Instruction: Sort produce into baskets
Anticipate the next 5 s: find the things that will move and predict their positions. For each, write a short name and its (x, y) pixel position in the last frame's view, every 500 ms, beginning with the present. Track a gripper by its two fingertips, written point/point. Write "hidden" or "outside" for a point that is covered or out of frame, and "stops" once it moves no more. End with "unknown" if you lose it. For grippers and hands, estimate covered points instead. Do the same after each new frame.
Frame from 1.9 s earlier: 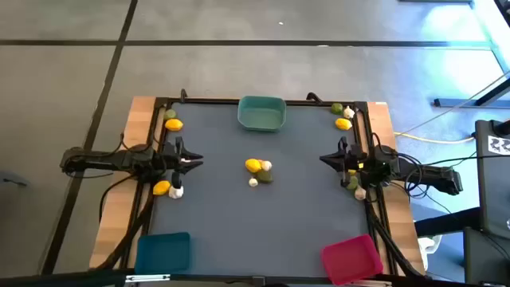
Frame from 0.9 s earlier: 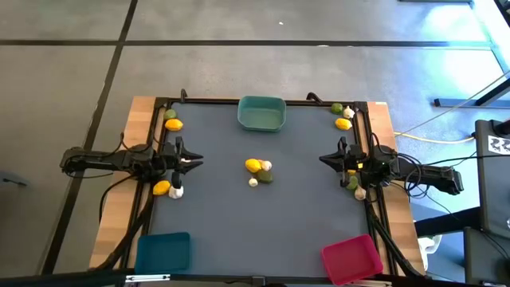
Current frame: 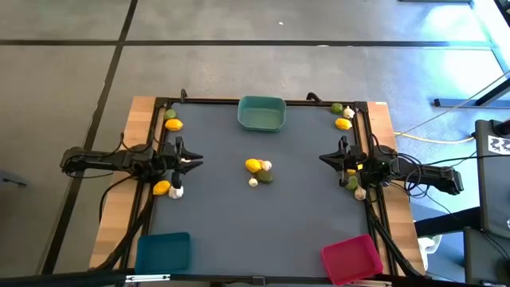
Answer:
robot's left gripper: (203, 158)/(203, 163) (198, 140)/(198, 143) (202, 129)/(204, 133) (221, 130)/(223, 134) (245, 137)/(247, 141) (247, 145)/(249, 151) (254, 150)/(255, 162) (254, 149)/(256, 160) (255, 154)/(258, 167) (253, 150)/(255, 163) (252, 155)/(252, 168)
robot's right gripper: (319, 158)/(319, 158) (319, 156)/(319, 155) (320, 157)/(320, 157) (328, 140)/(328, 140) (321, 139)/(321, 139) (313, 137)/(313, 137) (300, 138)/(300, 138) (298, 139)/(298, 139) (296, 145)/(296, 145) (296, 146)/(296, 146) (295, 154)/(295, 154)

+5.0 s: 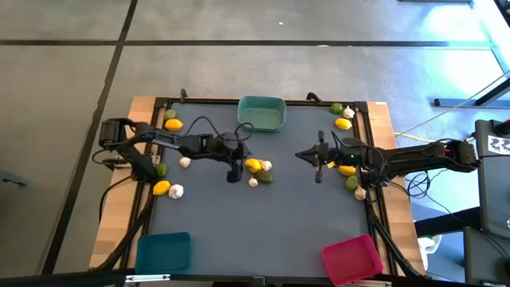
yellow lemon: (253, 165) (253, 165) (253, 165) (254, 165) (255, 161) (255, 147) (255, 132) (258, 122) (261, 110) (257, 100) (253, 99)
robot's left gripper: (252, 155)/(252, 168) (252, 160)/(251, 172) (253, 158)/(252, 170) (254, 161)/(254, 172) (255, 159)/(255, 168) (255, 142)/(256, 151) (252, 130)/(255, 138) (256, 119)/(260, 128) (258, 104)/(263, 113) (255, 98)/(260, 106) (251, 100)/(256, 106)

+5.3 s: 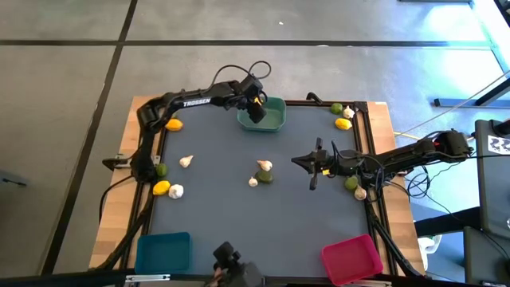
yellow lemon: (253, 101) (253, 107) (251, 110) stops
robot's left gripper: (251, 100)/(257, 107) (251, 106)/(256, 112) (250, 107)/(255, 113) (249, 106)/(256, 114) (244, 99)/(250, 108) (224, 93)/(231, 103) (211, 97)/(218, 108) (201, 98)/(211, 112) (197, 93)/(209, 109) (189, 102)/(200, 119) (179, 113)/(188, 130)

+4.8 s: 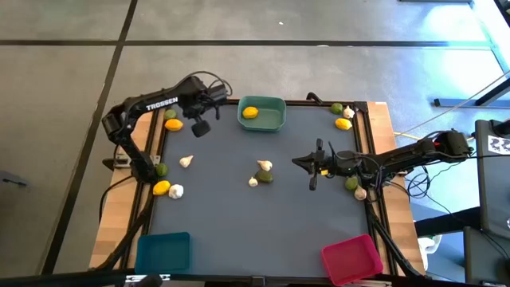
orange-yellow lemon: (174, 124) (174, 124) (174, 124) (174, 124) (174, 125) (174, 127) (176, 129) (179, 127) (188, 123) (204, 118) hidden
robot's left gripper: (183, 110)/(193, 127) (180, 117)/(187, 134) (176, 120)/(182, 137) (172, 119)/(179, 135) (172, 118)/(179, 134) (175, 124)/(181, 134) (177, 126)/(181, 134) (179, 125)/(182, 132) (190, 119)/(193, 126) (205, 115)/(209, 122) (227, 111)/(231, 118)

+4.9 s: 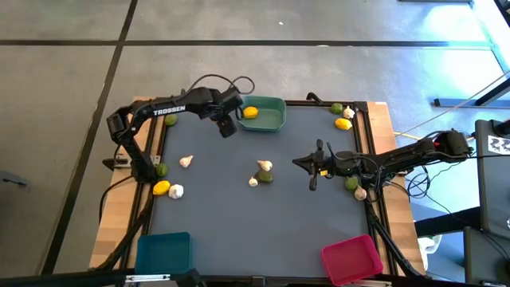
orange-yellow lemon: hidden (245, 109) (248, 104) (252, 110) (253, 116) (252, 121) stops
robot's left gripper: (222, 112)/(226, 119) (243, 107)/(248, 114) (248, 103)/(253, 109) (252, 109)/(256, 115) (251, 113)/(256, 120) (251, 118)/(255, 124) (249, 116)/(255, 125) (251, 113)/(257, 125) (256, 124)/(261, 137) (264, 149)/(268, 161) (262, 151)/(266, 163)
robot's right gripper: (292, 161)/(292, 161) (292, 161)/(292, 161) (292, 161)/(292, 161) (292, 161)/(292, 161) (292, 161)/(292, 161) (292, 161)/(292, 161) (292, 161)/(292, 161) (292, 161)/(292, 161) (292, 161)/(292, 161) (293, 154)/(296, 149) (309, 126)/(321, 114)

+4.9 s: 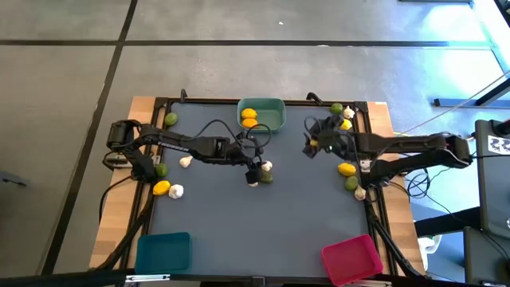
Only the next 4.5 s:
yellow lemon: (343, 124) hidden (343, 124) (343, 124) (343, 124) (343, 124) (343, 124) (331, 117) (316, 109) (295, 101)
robot's right gripper: (305, 131)/(316, 119) (317, 115)/(329, 103) (329, 124)/(339, 112) (337, 126)/(347, 115) (338, 129)/(346, 120) (340, 128)/(344, 122) (339, 127)/(343, 123) (326, 119)/(331, 115) (311, 112)/(315, 108) (291, 105)/(295, 100)

